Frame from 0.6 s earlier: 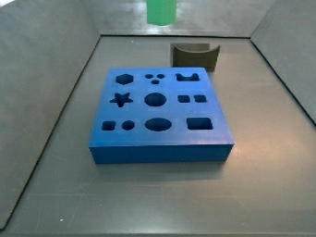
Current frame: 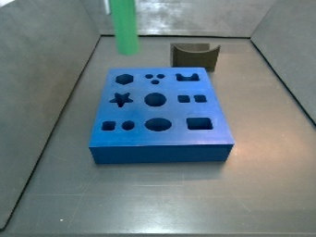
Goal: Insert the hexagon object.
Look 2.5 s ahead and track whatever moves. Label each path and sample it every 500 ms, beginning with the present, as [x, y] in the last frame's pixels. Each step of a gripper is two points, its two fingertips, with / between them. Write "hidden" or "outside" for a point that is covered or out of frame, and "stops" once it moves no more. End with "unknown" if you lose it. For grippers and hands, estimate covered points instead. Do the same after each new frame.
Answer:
green hexagonal peg: [125, 23] [121, 42] [120, 54] [121, 58] [120, 64] [122, 74]
robot gripper: [108, 14]/[135, 13] [106, 37]/[131, 35] [107, 51]/[131, 49] [109, 55]/[131, 54] [109, 62]/[130, 61] [112, 72]/[132, 71]

